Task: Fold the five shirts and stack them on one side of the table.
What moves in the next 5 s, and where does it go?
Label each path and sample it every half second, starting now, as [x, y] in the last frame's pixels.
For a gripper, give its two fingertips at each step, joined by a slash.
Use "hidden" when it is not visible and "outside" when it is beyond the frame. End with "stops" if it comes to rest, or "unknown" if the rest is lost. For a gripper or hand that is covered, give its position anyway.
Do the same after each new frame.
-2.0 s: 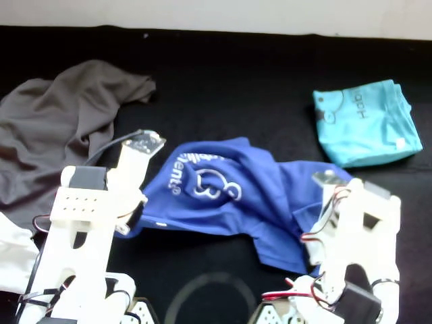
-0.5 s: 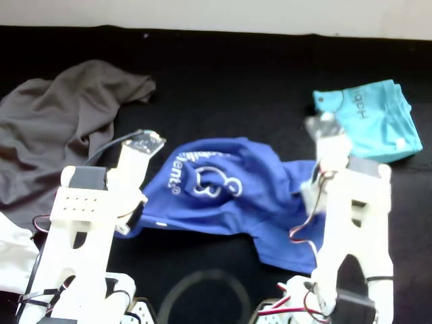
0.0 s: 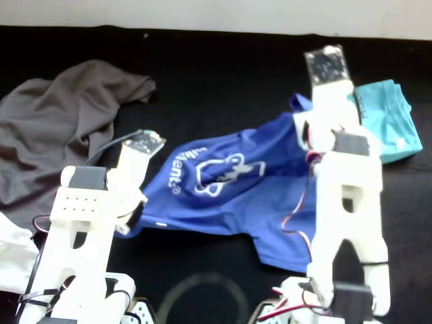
blue printed T-shirt: [246, 189] [245, 191] [244, 193] [244, 193] [243, 193] [243, 193] [243, 191] [243, 181] [244, 171] [246, 145] [237, 123]
left gripper: [124, 227]/[119, 225] [124, 227]/[119, 225] [124, 227]/[119, 225] [124, 227]/[119, 225] [124, 227]/[119, 225] [124, 227]/[119, 225] [125, 225]/[119, 223] [127, 206]/[122, 204] [127, 175]/[122, 172] [111, 128]/[104, 126] [72, 112]/[64, 109]
right gripper: [306, 110]/[313, 109] [307, 148]/[323, 148] [307, 186]/[329, 188] [304, 225]/[324, 228] [301, 259]/[319, 263] [304, 259]/[316, 262] [309, 255]/[315, 257] [329, 217]/[335, 219] [343, 171]/[350, 172] [375, 104]/[384, 104] [394, 44]/[413, 46]

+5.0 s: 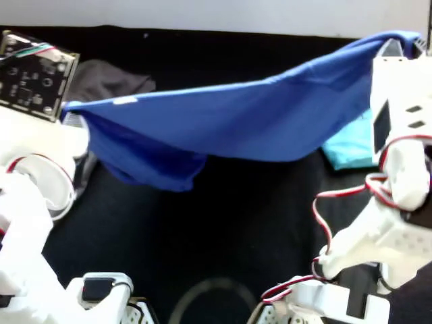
blue printed T-shirt: [236, 122] [240, 125] [236, 145] [240, 186] [238, 204] [235, 213] [231, 179] [227, 145] [227, 150] [227, 164] [229, 174]
left gripper: [70, 111]/[61, 108] [53, 125]/[43, 122] [51, 133]/[40, 129] [35, 172]/[24, 159] [22, 187]/[11, 175] [19, 189]/[8, 179] [55, 135]/[46, 128] [91, 80]/[84, 78] [106, 97]/[99, 94] [115, 130]/[109, 128] [121, 161]/[116, 159]
right gripper: [396, 40]/[415, 42] [425, 26]/[431, 29] [429, 24]/[431, 27] [429, 116]/[431, 118] [429, 170]/[431, 172] [422, 196]/[426, 198] [391, 113]/[397, 114] [360, 29]/[368, 31] [341, 45]/[349, 47] [326, 86]/[332, 87] [317, 126]/[323, 128]

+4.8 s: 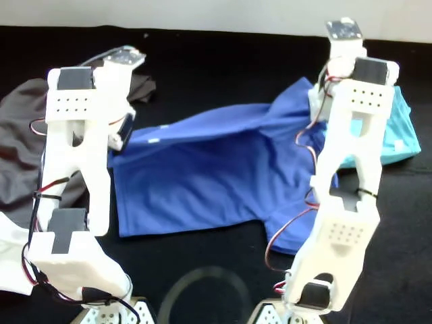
blue printed T-shirt: [227, 172] [231, 177] [235, 182] [236, 184] [237, 185] [236, 186] [235, 186] [233, 185] [228, 181] [221, 173] [220, 173]
left gripper: [120, 151]/[115, 148] [123, 176]/[118, 174] [126, 202]/[120, 200] [127, 217]/[122, 215] [129, 222]/[117, 217] [122, 199]/[101, 193] [121, 170]/[97, 164] [128, 159]/[108, 154] [117, 154]/[101, 151] [113, 142]/[97, 140] [99, 136]/[81, 134]
right gripper: [317, 110]/[322, 111] [319, 151]/[324, 153] [321, 192]/[326, 194] [323, 215]/[329, 217] [324, 224]/[335, 228] [326, 214]/[343, 219] [314, 186]/[334, 188] [292, 162]/[311, 160] [289, 155]/[306, 153] [291, 138]/[308, 136] [300, 119]/[318, 119]

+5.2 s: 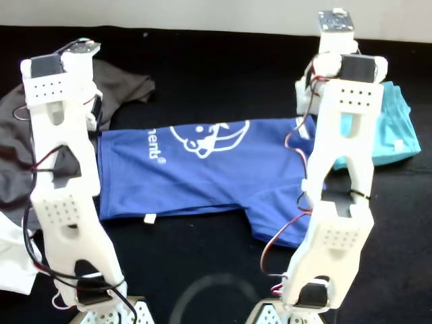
blue printed T-shirt: [219, 173] [219, 173] [219, 173] [219, 173] [219, 173] [219, 172] [218, 171] [216, 169] [214, 167] [211, 164] [211, 163]
left gripper: [97, 133]/[78, 132] [105, 181]/[86, 178] [115, 214]/[96, 211] [115, 216]/[100, 214] stops
right gripper: [304, 111]/[323, 111] [271, 159]/[292, 155] [265, 237]/[283, 230] [266, 239]/[284, 232] [273, 242]/[283, 232] [277, 235]/[284, 227] [280, 229]/[286, 223] [278, 208]/[283, 204] [272, 179]/[277, 175] [266, 150]/[271, 147] [251, 146]/[262, 139]

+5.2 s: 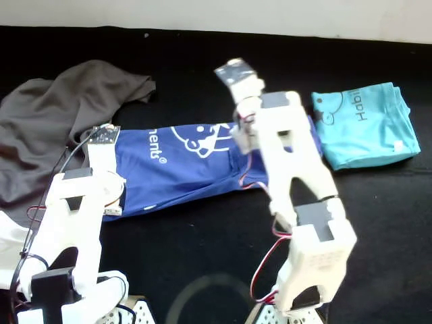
blue printed T-shirt: [211, 163] [211, 163] [211, 163] [211, 163] [211, 163] [211, 163] [210, 163] [199, 163] [188, 163] [200, 163] [228, 160]
left gripper: [113, 215]/[103, 214] [113, 215]/[103, 214] [113, 215]/[103, 214] [113, 215]/[103, 214] [115, 202]/[97, 201] [117, 189]/[92, 188] [116, 184]/[88, 179] [103, 180]/[86, 176] [93, 169]/[87, 167] [137, 152]/[132, 150] [228, 149]/[223, 145]
right gripper: [244, 146]/[258, 138] [273, 138]/[289, 134] [286, 152]/[302, 149] [299, 165]/[315, 163] [303, 179]/[319, 178] [306, 194]/[323, 193] [302, 225]/[315, 223] [303, 243]/[312, 242] [309, 250]/[316, 251] [314, 252]/[320, 254] [314, 252]/[320, 254]

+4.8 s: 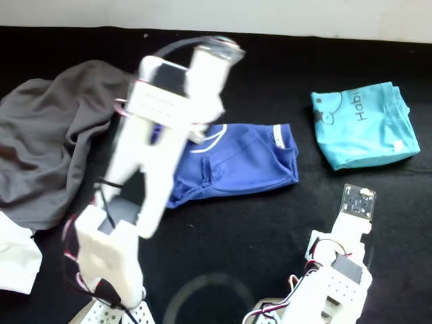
blue printed T-shirt: [217, 162] [240, 158] [243, 158] stops
left gripper: [192, 142]/[187, 140] [267, 154]/[263, 150] [279, 151]/[274, 146] [281, 156]/[273, 149] [266, 171]/[256, 163] [269, 177]/[258, 167] [272, 167]/[262, 157] [263, 149]/[253, 140] [279, 136]/[269, 127] [268, 144]/[258, 135] [279, 136]/[269, 127]

